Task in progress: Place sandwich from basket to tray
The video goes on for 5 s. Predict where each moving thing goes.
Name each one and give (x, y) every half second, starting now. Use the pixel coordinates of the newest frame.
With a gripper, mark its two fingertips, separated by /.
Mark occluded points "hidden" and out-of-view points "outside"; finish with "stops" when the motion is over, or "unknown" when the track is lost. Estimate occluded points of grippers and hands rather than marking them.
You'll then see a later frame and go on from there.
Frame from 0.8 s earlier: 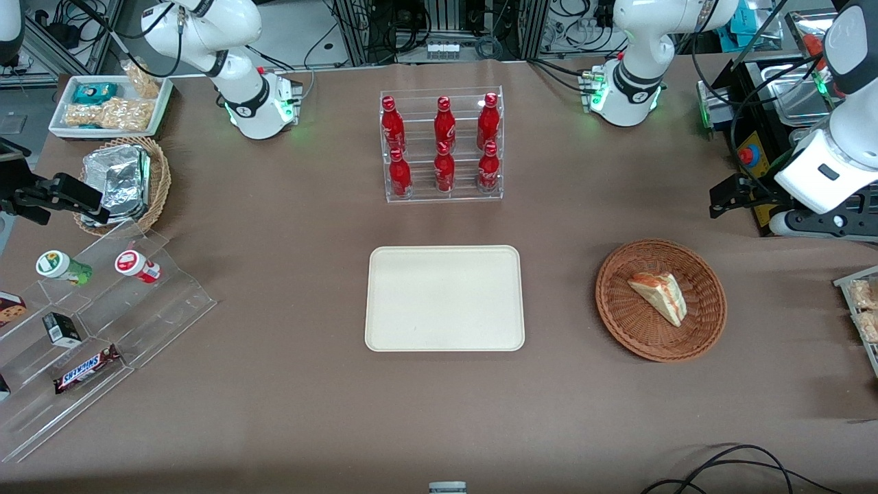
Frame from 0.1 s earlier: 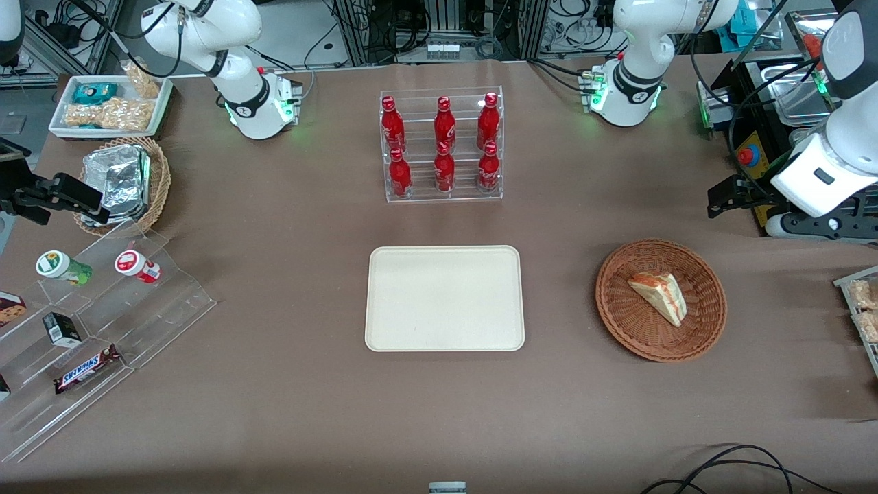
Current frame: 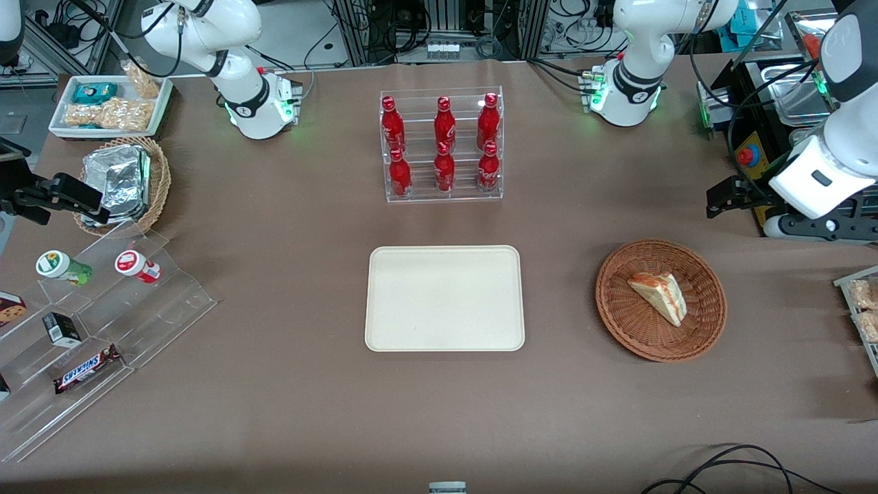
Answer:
triangular sandwich: (660, 295) (660, 295) (660, 295) (660, 295) (662, 291) (634, 286) (543, 295) (463, 300) (439, 299) stops
gripper: (710, 214)/(764, 217) (688, 235)/(736, 238) (664, 280)/(704, 273) (659, 300)/(681, 271) (656, 295)/(663, 280) (652, 279)/(656, 274) (541, 282)/(546, 280) (457, 284)/(463, 283) (436, 283)/(441, 283) (425, 279)/(452, 276) (466, 259)/(510, 249)

